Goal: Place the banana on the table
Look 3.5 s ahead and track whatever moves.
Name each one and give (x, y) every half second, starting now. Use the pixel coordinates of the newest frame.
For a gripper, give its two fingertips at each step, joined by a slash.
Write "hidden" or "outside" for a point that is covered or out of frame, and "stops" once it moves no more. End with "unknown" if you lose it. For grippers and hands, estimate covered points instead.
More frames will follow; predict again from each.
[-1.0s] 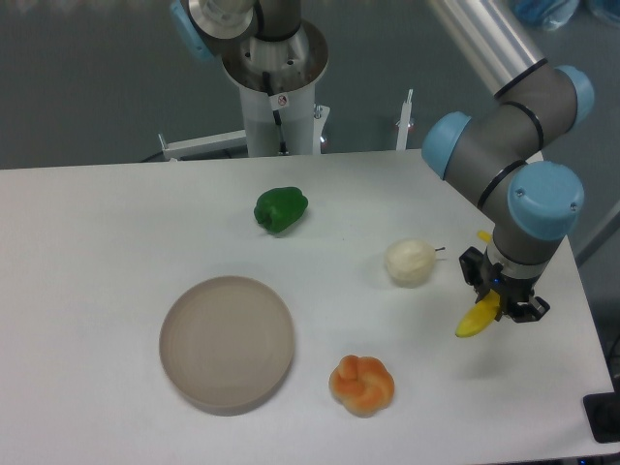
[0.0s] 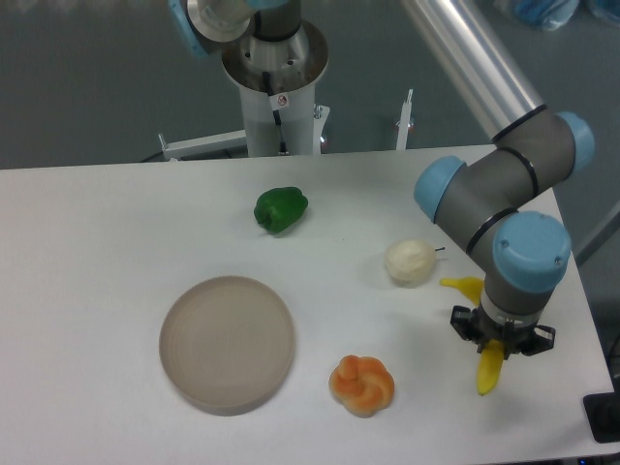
yellow banana: (481, 329) (443, 341) (416, 336) (408, 335) stops
gripper: (495, 351)/(495, 351) (469, 363)/(469, 363) (430, 351)/(430, 351) (423, 345)/(417, 347) (458, 340)/(406, 354) (493, 333)/(435, 342) (525, 316)/(463, 304) (524, 293)/(470, 264)

